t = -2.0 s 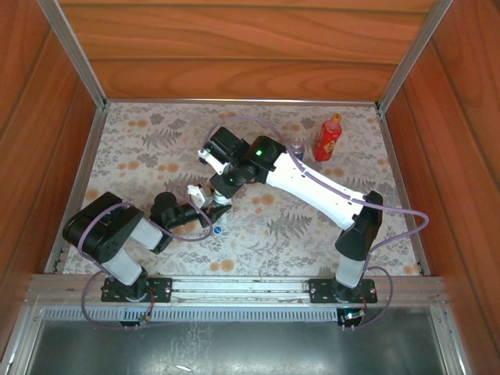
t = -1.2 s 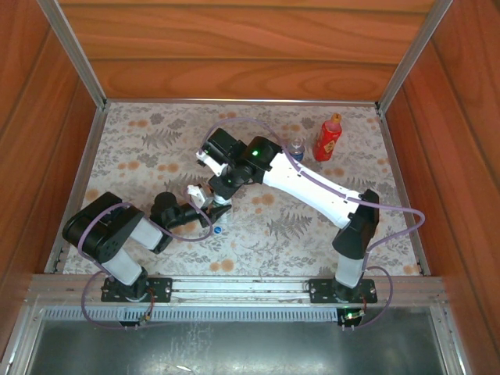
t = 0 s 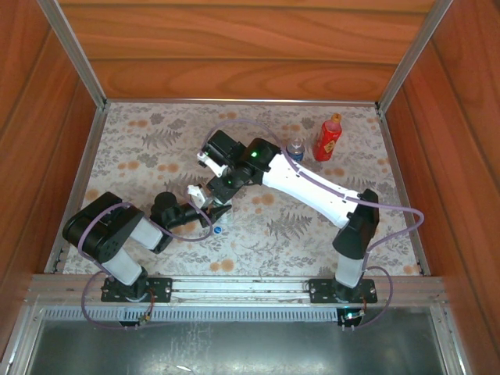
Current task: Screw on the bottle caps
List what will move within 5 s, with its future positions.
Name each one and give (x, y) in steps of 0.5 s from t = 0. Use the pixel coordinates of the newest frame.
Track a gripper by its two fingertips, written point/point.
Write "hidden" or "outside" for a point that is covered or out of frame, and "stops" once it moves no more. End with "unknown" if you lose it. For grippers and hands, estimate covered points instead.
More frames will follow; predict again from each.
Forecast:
green cap: hidden (221, 188) (221, 188) (221, 188) (221, 188) (221, 188) (222, 189) (222, 190) (224, 190) (227, 191) (231, 193)
robot's left gripper: (225, 193)/(231, 206) (225, 193)/(232, 207) (225, 193)/(232, 206) (225, 193)/(232, 206) (225, 193)/(232, 207) (225, 193)/(232, 207) (225, 193)/(232, 207) (226, 194)/(232, 208) (227, 194)/(233, 208) (235, 192)/(239, 208) (240, 196)/(243, 213)
robot's right gripper: (214, 194)/(230, 179) (222, 185)/(234, 176) (220, 188)/(230, 182) (218, 186)/(226, 181) (223, 186)/(227, 183) (224, 191)/(230, 188) (219, 182)/(225, 179) (222, 186)/(226, 184) (228, 197)/(234, 194) (241, 199)/(248, 178) (241, 205)/(240, 182)

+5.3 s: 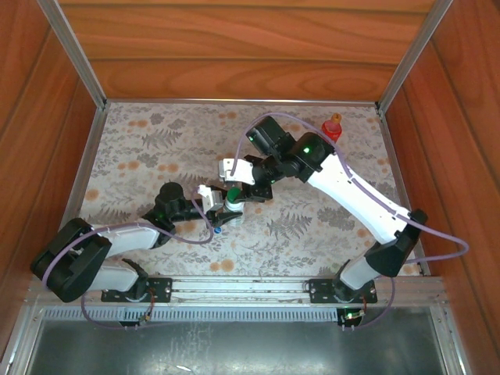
white bottle: (234, 209) (234, 210) (234, 210) (233, 210) (233, 204) (233, 193) (232, 197) (230, 209) (229, 210) (229, 208) (229, 201)
green cap: (234, 195) (234, 195) (234, 195) (233, 194) (232, 194) hidden (232, 183) (231, 195) (230, 196) (230, 194) (230, 188)
robot's left gripper: (239, 197)/(242, 214) (239, 198)/(241, 214) (239, 198)/(241, 215) (238, 198)/(241, 215) (235, 188)/(240, 204) (233, 177)/(240, 192) (231, 186)/(237, 202) (233, 195)/(237, 212) (232, 197)/(235, 214) (230, 193)/(235, 210) (229, 181)/(236, 196)
robot's right gripper: (236, 201)/(234, 183) (236, 204)/(233, 188) (235, 203)/(233, 190) (235, 204)/(233, 191) (233, 194)/(235, 182) (233, 180)/(243, 173) (244, 195)/(255, 179) (240, 202)/(240, 181) (232, 205)/(231, 191) (231, 201)/(231, 189) (230, 185)/(239, 178)

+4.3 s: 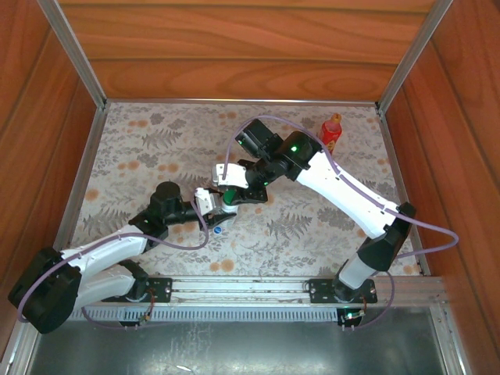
white bottle: (229, 210) (229, 204) (230, 197) (230, 204) (230, 212) (230, 213) (231, 206) (231, 205) (232, 209) (233, 211) (241, 195)
green cap: (230, 196) (230, 190) (230, 184) (230, 188) (229, 193) (229, 193) (231, 186) (230, 188) (230, 190) (230, 191) (241, 176)
robot's left gripper: (232, 197)/(235, 214) (229, 183)/(236, 198) (229, 182)/(236, 196) (231, 189)/(236, 205) (236, 200)/(237, 217) (236, 200)/(237, 217) (234, 189)/(238, 204) (234, 189)/(238, 206) (238, 196)/(239, 214) (238, 196)/(239, 215) (221, 179)/(233, 208)
robot's right gripper: (232, 204)/(231, 192) (229, 189)/(235, 179) (230, 185)/(240, 177) (240, 205)/(246, 183) (229, 205)/(229, 185) (225, 203)/(225, 190) (227, 193)/(232, 182) (234, 204)/(243, 183) (227, 206)/(232, 189) (224, 202)/(228, 189) (234, 182)/(242, 172)

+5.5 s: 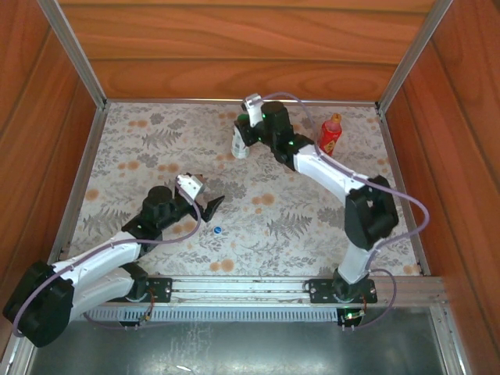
white bottle: (241, 140) (239, 130) stops
green cap: (243, 120) (239, 109) hidden hidden (239, 109) stops
clear bottle with blue label: hidden (295, 155) (295, 155) (295, 155) (295, 155) (295, 155) (287, 158) (263, 172) (242, 185) (238, 185) (236, 186)
robot's left gripper: (203, 176)/(223, 196) (203, 179)/(223, 198) (205, 180)/(225, 200) (219, 177)/(236, 199) (240, 170)/(254, 194) (240, 171)/(254, 195) (239, 171)/(254, 195) (240, 171)/(255, 195) (234, 176)/(247, 196) (234, 179)/(246, 198) (236, 176)/(247, 192)
robot's right gripper: (236, 123)/(246, 118) (233, 111)/(243, 108) (228, 112)/(245, 106) (244, 116)/(264, 108) (280, 136)/(302, 131) (291, 142)/(301, 140) (289, 142)/(298, 141) (255, 165)/(263, 161) (233, 176)/(241, 171) stops

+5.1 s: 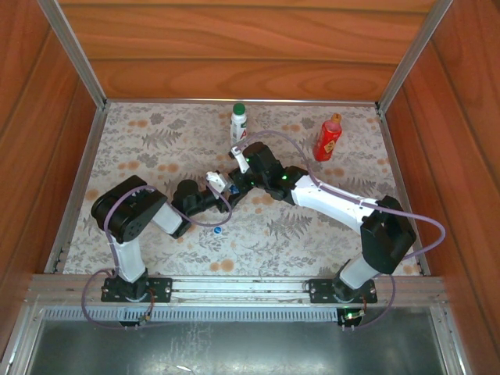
clear bottle with blue label: (236, 186) (236, 187) (232, 184) (225, 182) (221, 179) (220, 178) (220, 178) (221, 179) (229, 183) (240, 187) (249, 190)
blue and white cap: (217, 230) (217, 230) (217, 230) (217, 230) (217, 230) (217, 230) (217, 230) (222, 226) (228, 220) hidden hidden
robot's left gripper: (237, 176)/(247, 192) (238, 179)/(247, 193) (232, 178)/(241, 191) (223, 175)/(233, 186) (219, 173)/(229, 184) (219, 173)/(229, 184) (218, 172)/(228, 184) (219, 173)/(228, 184) (224, 175)/(233, 187) (245, 181)/(252, 195) (251, 182)/(257, 197)
robot's right gripper: (230, 175)/(238, 170) (229, 179)/(242, 170) (240, 200)/(254, 188) (222, 237)/(232, 221) (215, 240)/(221, 226) (214, 238)/(219, 227) (214, 237)/(218, 228) (215, 234)/(219, 226) (235, 221)/(240, 214) (260, 207)/(268, 202) (264, 191)/(272, 187)

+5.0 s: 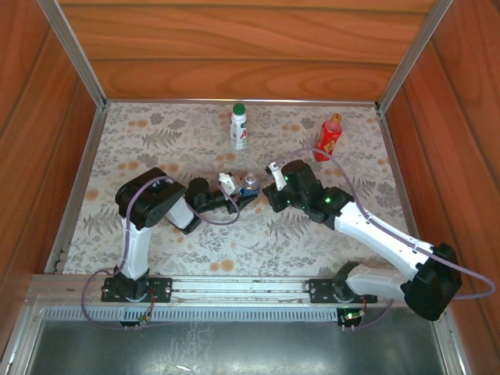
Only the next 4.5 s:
robot's right gripper: (264, 191)/(272, 187) (250, 175)/(257, 171) (247, 177)/(254, 172) (249, 177)/(256, 173) (247, 177)/(255, 173) (248, 178)/(255, 174) (248, 178)/(255, 174) (247, 178)/(254, 175) (245, 179)/(257, 173) (251, 170)/(260, 167)

